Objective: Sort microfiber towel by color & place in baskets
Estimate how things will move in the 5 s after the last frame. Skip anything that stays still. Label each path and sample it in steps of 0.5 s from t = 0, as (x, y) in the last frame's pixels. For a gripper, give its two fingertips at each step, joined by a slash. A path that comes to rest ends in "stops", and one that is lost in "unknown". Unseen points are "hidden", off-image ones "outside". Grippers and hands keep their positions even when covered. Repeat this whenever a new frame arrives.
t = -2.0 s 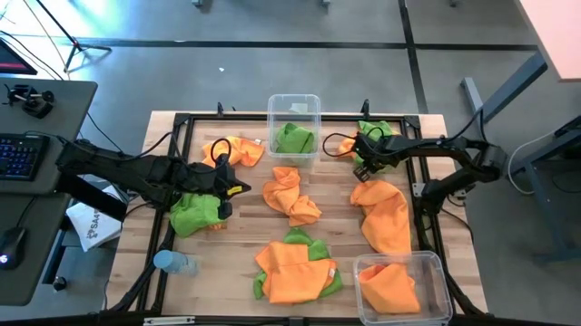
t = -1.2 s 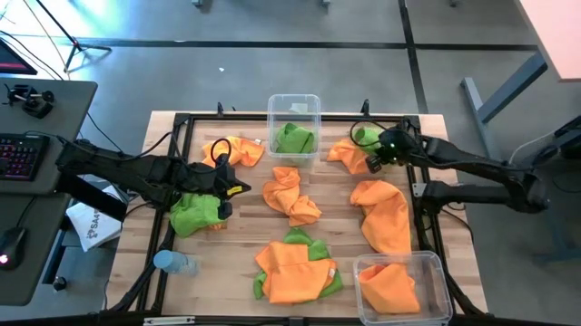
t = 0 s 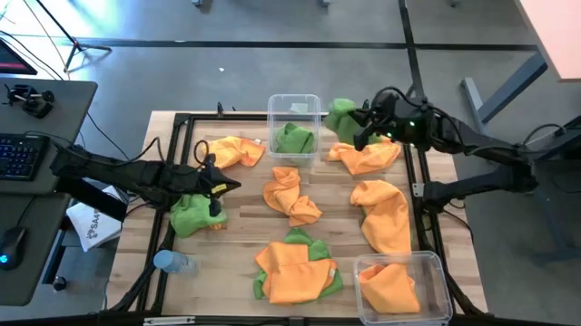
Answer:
green microfiber towel: (346, 122) (302, 110) (297, 122) (295, 133) stops
robot's left gripper: (240, 185)/(240, 185) (236, 185)/(236, 185) (236, 186)/(236, 186) (236, 186)/(236, 186) (236, 186)/(236, 186) (236, 186)/(236, 186) (236, 189)/(236, 189) (238, 189)/(238, 189) (252, 192)/(252, 192) (267, 192)/(267, 192) (265, 180)/(267, 184)
robot's right gripper: (347, 111)/(347, 111) (311, 95)/(311, 95) (300, 111)/(300, 111) (291, 129)/(291, 129) (290, 131)/(294, 123) (306, 129)/(307, 127) (320, 149)/(320, 148) (340, 181)/(340, 181) (344, 188)/(344, 188) stops

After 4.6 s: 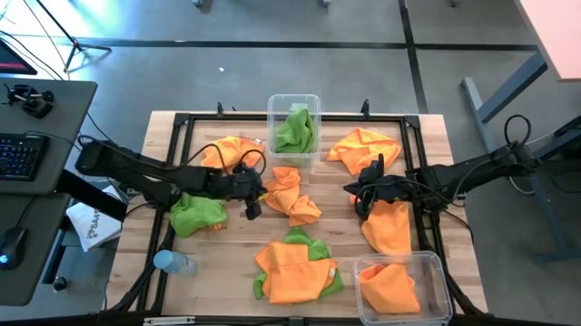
orange microfiber towel: (290, 197) (290, 197) (290, 197) (291, 196) (287, 188) (292, 181) (307, 187) (304, 191) (313, 193) (334, 194) (361, 194)
robot's left gripper: (266, 190)/(267, 191) (265, 180)/(267, 184) (272, 188)/(273, 190) (281, 181)/(281, 181) (280, 145)/(280, 145) (306, 153)/(306, 153) (316, 161)/(316, 161) (315, 165)/(315, 165) (301, 166)/(301, 173) (284, 175)/(286, 181) (274, 174)/(275, 180)
robot's right gripper: (344, 188)/(344, 188) (344, 189)/(344, 189) (344, 188)/(344, 188) (344, 188)/(344, 188) (338, 186)/(338, 186) (318, 187)/(321, 177) (305, 183)/(311, 168) (304, 179)/(305, 178) (307, 179)/(307, 179) (337, 179)/(337, 179) (363, 178)/(363, 178)

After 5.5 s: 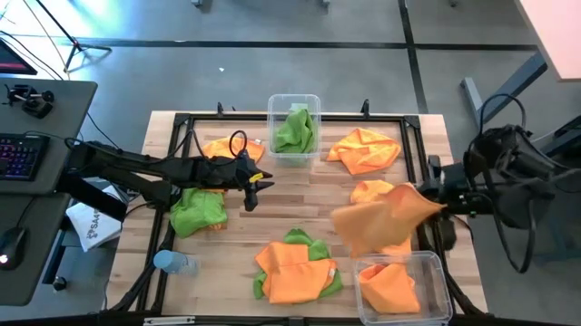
orange microfiber towel: (383, 219) (401, 254) (416, 279) (421, 294) (411, 293) (401, 292) (398, 292) (397, 292) (395, 293) stops
robot's right gripper: (392, 202)/(392, 202) (411, 249)/(411, 249) (436, 299)/(436, 299) (448, 294)/(448, 294) (411, 267)/(411, 267) (389, 284)/(389, 284) (398, 284)/(398, 284) (391, 280)/(391, 280) (393, 286)/(397, 285) (396, 283)/(403, 280) (399, 283)/(406, 279)

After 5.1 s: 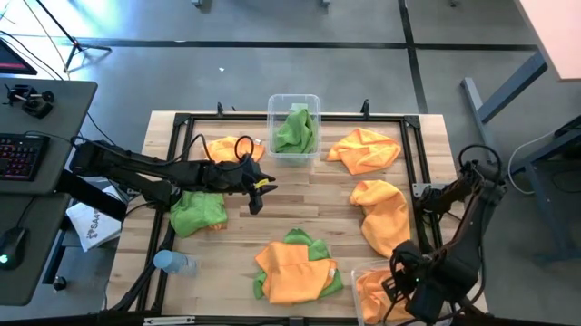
robot's left gripper: (275, 181)/(277, 186) (275, 181)/(276, 187) (275, 181)/(276, 187) (273, 188)/(274, 194) (273, 189)/(274, 195) (274, 186)/(275, 193) (274, 186)/(275, 193) (268, 185)/(270, 191) (233, 192)/(235, 195) (204, 199)/(206, 200) (202, 205)/(205, 206)
robot's right gripper: (399, 279)/(406, 275) (393, 266)/(399, 260) (370, 237)/(374, 233) (355, 211)/(355, 211) (326, 196)/(326, 196) stops

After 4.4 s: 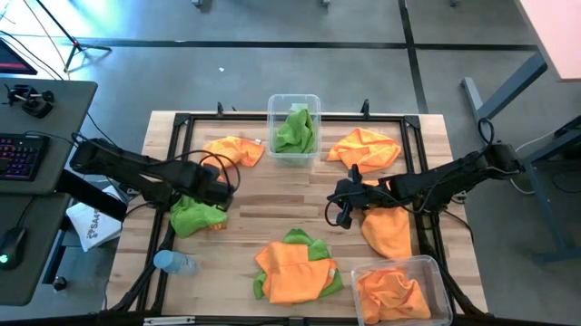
green microfiber towel: (197, 209) (197, 210) (196, 210) (196, 210) (196, 209) (197, 206) (216, 184) (230, 155) (234, 125) (247, 113) (290, 105)
robot's left gripper: (207, 195)/(210, 196) (199, 205)/(202, 206) (203, 206)/(206, 206) (199, 207)/(201, 207) (197, 207)/(198, 207) (203, 186)/(203, 186) (219, 157)/(219, 157) (214, 115)/(214, 115) (210, 92)/(210, 92) (244, 61)/(244, 61) (279, 54)/(279, 54)

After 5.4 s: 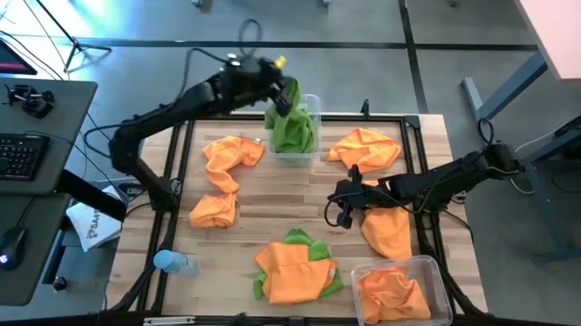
robot's left gripper: (292, 80)/(292, 80) (296, 114)/(296, 114) (296, 133)/(296, 133) (295, 131)/(295, 131) (292, 118)/(294, 123) (263, 107)/(266, 112) (239, 137)/(242, 141) (235, 149)/(238, 152) (238, 150)/(241, 153) stops

